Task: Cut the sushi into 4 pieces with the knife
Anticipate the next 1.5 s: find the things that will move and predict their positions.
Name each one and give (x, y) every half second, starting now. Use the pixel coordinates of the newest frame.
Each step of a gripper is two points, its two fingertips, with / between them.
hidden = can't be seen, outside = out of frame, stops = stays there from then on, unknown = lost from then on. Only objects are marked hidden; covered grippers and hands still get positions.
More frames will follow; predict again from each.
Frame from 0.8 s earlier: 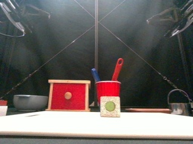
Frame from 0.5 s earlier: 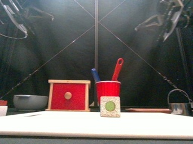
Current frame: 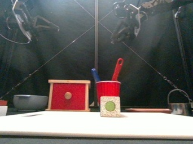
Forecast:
left gripper: (38, 41)/(59, 30) (36, 44)/(58, 35) (36, 45)/(58, 35) (35, 46)/(57, 38)
right gripper: (112, 42)/(119, 43) (114, 62)/(115, 60) (121, 72)/(119, 68) (121, 72)/(119, 69)

